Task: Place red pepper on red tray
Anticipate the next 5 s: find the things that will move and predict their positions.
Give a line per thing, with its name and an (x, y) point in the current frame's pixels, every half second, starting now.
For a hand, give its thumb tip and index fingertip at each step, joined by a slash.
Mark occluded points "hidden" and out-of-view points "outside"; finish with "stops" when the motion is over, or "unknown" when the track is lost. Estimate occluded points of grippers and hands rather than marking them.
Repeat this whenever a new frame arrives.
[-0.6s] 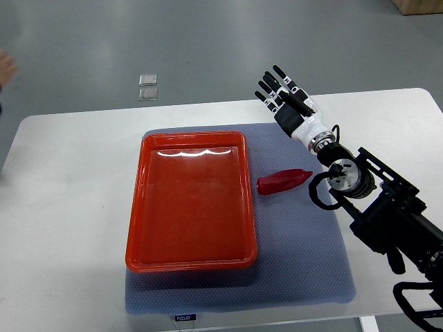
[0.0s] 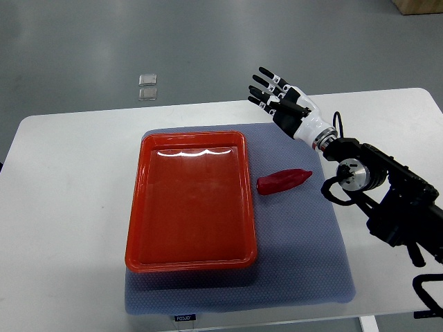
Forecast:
red pepper: (284, 181) (284, 181) (284, 181) (284, 181) (284, 182) (276, 184) (234, 179) (192, 174) (197, 178) (203, 181) (207, 182)
black and white robot hand: (271, 104)/(260, 68) (274, 142)/(255, 108) (278, 180)/(250, 147) (286, 195)/(258, 167) (291, 192)/(270, 174) (281, 188)/(265, 177) (240, 182)/(223, 171) (199, 176)/(182, 166) (205, 183)/(189, 171) (211, 187)/(192, 173) (192, 158)/(177, 128)

